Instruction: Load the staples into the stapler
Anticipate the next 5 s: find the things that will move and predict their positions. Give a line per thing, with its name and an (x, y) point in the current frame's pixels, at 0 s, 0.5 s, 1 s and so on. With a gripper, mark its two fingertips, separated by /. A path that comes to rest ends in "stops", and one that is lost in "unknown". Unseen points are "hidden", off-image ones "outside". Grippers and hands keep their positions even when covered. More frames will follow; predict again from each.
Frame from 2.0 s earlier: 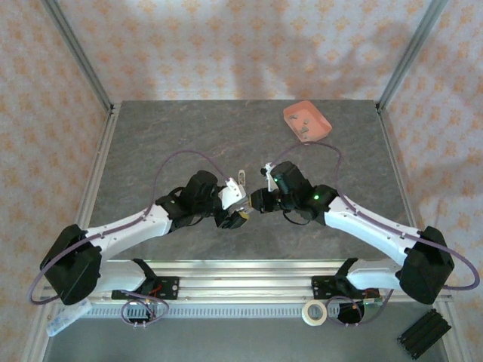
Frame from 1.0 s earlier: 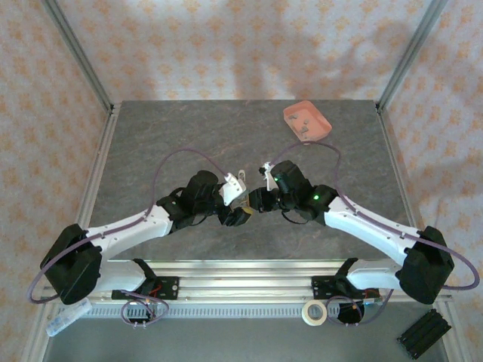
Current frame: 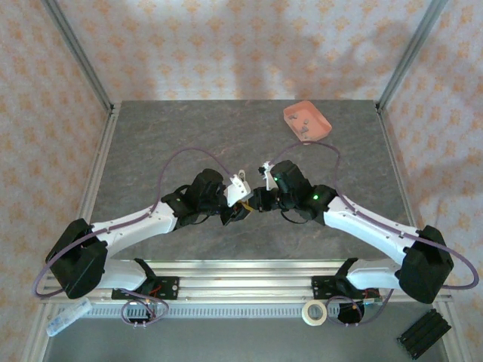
pink stapler: (243, 203) (226, 196) (221, 191) (226, 190) stops
robot's left gripper: (248, 203)/(251, 209) (226, 194)/(231, 196) (212, 197)/(217, 196) (220, 188)/(226, 187) (224, 188)/(230, 188) (225, 189)/(231, 188) (224, 188)/(232, 188) (221, 182)/(236, 181) (210, 174)/(232, 173) (187, 175)/(210, 171) (177, 175)/(200, 169)
robot's right gripper: (248, 199)/(252, 198) (266, 183)/(279, 185) (273, 185)/(286, 189) (272, 188)/(285, 192) (270, 189)/(283, 193) (269, 190)/(282, 194) (269, 191)/(282, 194) (268, 189)/(281, 193) (266, 190)/(279, 193) (263, 174)/(278, 177) (287, 133)/(302, 136)

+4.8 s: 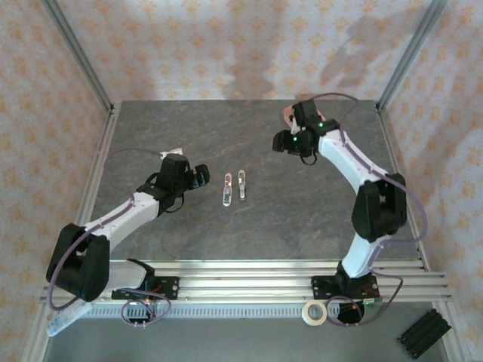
pink tray: (307, 122) (307, 122) (308, 123) (309, 127) (308, 143) (305, 166) (300, 183) (295, 194) stops
robot's left gripper: (180, 176)/(203, 171) (175, 171)/(198, 165) (171, 165)/(195, 160) (171, 166)/(195, 161) (169, 169)/(195, 165) (167, 182)/(193, 178) (168, 191)/(193, 187) (170, 191)/(195, 188) (178, 190)/(201, 186) (184, 189)/(207, 187) (186, 186)/(208, 184)
robot's right gripper: (277, 147)/(292, 150) (287, 126)/(301, 128) (292, 133)/(305, 134) (293, 136)/(303, 137) (294, 156)/(304, 158) (286, 184)/(296, 185) (280, 205)/(292, 207) (272, 211)/(285, 213) (283, 192)/(296, 195) (294, 189)/(307, 194) (293, 190)/(302, 194)

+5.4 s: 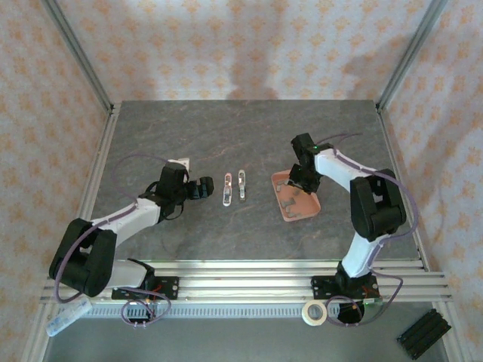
robot's left gripper: (186, 184)/(209, 182) (187, 184)/(210, 182) (187, 184)/(210, 182) (187, 184)/(210, 182) (186, 182)/(209, 180) (186, 180)/(209, 179) (183, 184)/(207, 183) (182, 189)/(205, 187) (181, 192)/(204, 189) stops
robot's right gripper: (294, 186)/(302, 190) (295, 186)/(301, 190) (296, 188)/(301, 191) (297, 189)/(301, 191) (298, 187)/(301, 188) (301, 185)/(304, 187) (293, 190)/(297, 191) (282, 193)/(285, 194) (271, 192)/(275, 192) (265, 189)/(268, 189) (258, 191)/(261, 191)

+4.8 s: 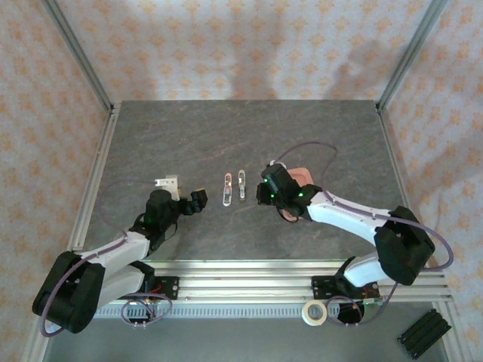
robot's right gripper: (261, 191)/(264, 191) (255, 190)/(258, 191) (242, 187)/(245, 187) (240, 187)/(243, 187) (242, 187)/(245, 187) (241, 186)/(244, 186) (242, 187)/(245, 187) (243, 189)/(245, 189) (243, 190)/(246, 190) (240, 187)/(247, 187) (250, 184)/(256, 184)

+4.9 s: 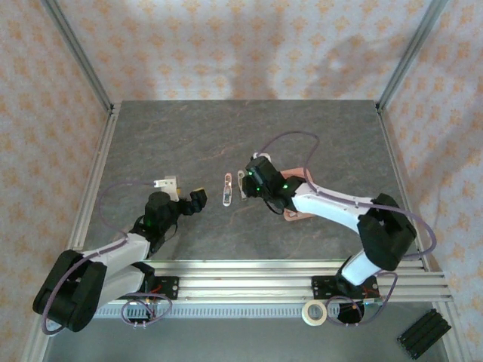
robot's left gripper: (180, 189)/(202, 189) (180, 188)/(203, 187) (187, 185)/(210, 184) (192, 179)/(214, 179) (192, 179)/(215, 178) (192, 178)/(215, 178) (191, 175)/(214, 175) (189, 174)/(212, 174) (188, 175)/(211, 175) (186, 177)/(209, 176) (185, 183)/(208, 181)
robot's right gripper: (247, 182)/(254, 182) (260, 192)/(267, 192) (277, 193)/(284, 193) (291, 188)/(297, 189) (289, 193)/(295, 194) (291, 197)/(297, 198) (292, 197)/(296, 198) (296, 196)/(299, 196) (300, 190)/(303, 190) (302, 188)/(305, 189) (301, 186)/(304, 187)

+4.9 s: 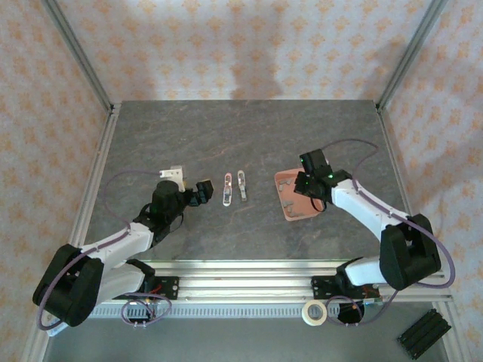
robot's left gripper: (185, 183)/(208, 181) (182, 182)/(205, 180) (179, 183)/(202, 181) (177, 186)/(200, 184) (178, 190)/(201, 187) (177, 192)/(200, 189) (175, 194)/(198, 190) (177, 197)/(200, 194) stops
robot's right gripper: (302, 186)/(305, 186) (297, 186)/(300, 187) (293, 186)/(296, 187) (275, 183)/(278, 184) (254, 185)/(257, 185) (249, 184)/(252, 184) (241, 186)/(244, 187) (232, 188)/(235, 188) (228, 188)/(230, 189) stops

